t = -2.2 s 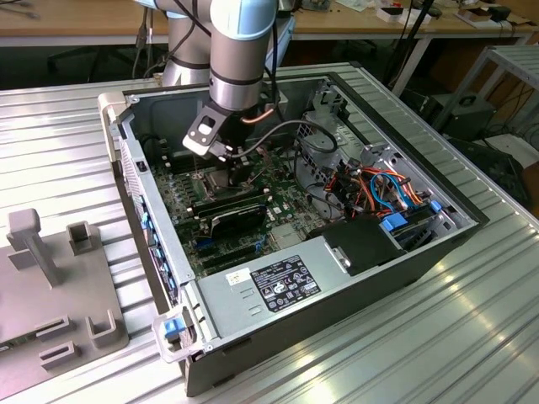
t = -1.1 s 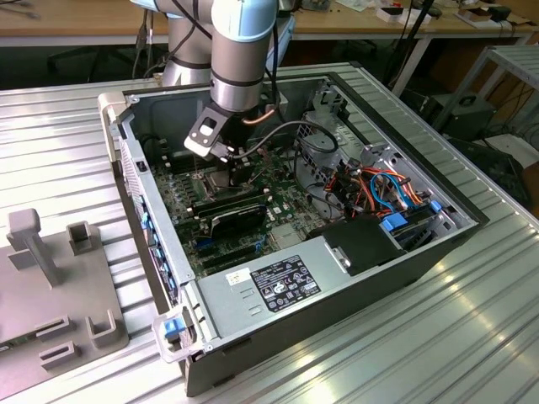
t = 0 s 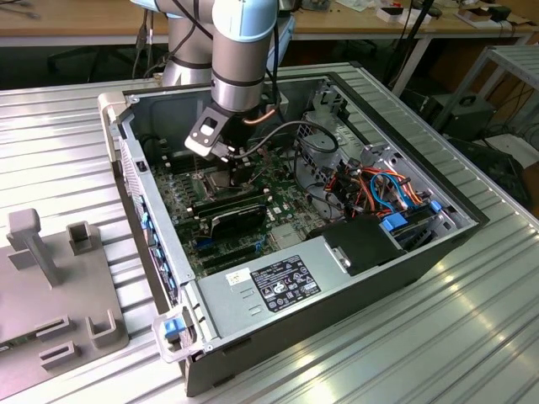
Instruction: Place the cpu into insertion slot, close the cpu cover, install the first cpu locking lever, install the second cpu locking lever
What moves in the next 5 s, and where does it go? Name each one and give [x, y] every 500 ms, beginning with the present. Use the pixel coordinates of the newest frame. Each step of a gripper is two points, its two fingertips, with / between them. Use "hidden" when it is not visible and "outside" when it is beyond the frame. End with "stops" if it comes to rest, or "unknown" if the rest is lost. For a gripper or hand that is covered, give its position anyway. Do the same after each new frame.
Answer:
gripper: [234, 187]/[225, 170] [234, 187]/[225, 170] [235, 187]/[225, 169] [235, 187]/[225, 168] [236, 184]/[225, 165] [237, 179]/[226, 160] [235, 169]/[230, 161] [233, 162]/[233, 161] stops

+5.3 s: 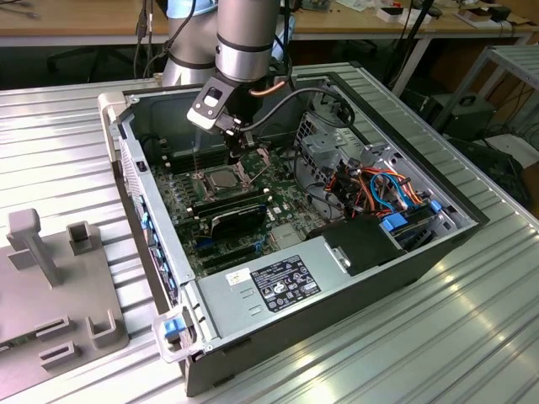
gripper: [233, 161]/[233, 161] [233, 160]/[233, 160] [235, 157]/[235, 157] [243, 155]/[243, 155] [249, 153]/[249, 153] [253, 149]/[252, 149] [267, 146]/[267, 145] [275, 145]/[274, 145] [275, 149]/[275, 149] [266, 152]/[266, 152] [255, 155]/[255, 154]

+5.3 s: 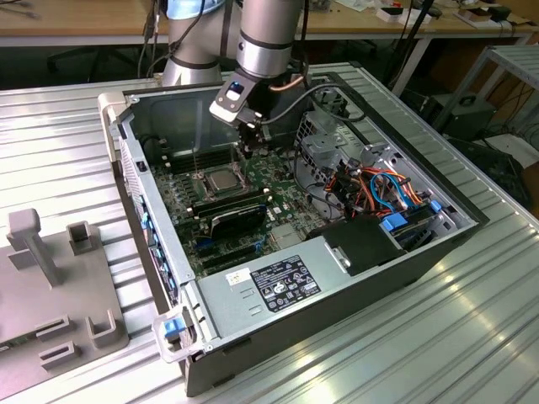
metal CPU socket cover: [237, 166] [230, 172] [226, 176] [225, 177] stops
gripper: [248, 155]/[247, 155] [236, 157]/[236, 157] [234, 158]/[234, 158] [230, 159]/[230, 159] [228, 160]/[228, 160] [224, 161]/[224, 161] [213, 172]/[213, 172] [211, 176]/[211, 176] [211, 174]/[211, 174] [214, 173]/[213, 172] [220, 171]/[219, 171]

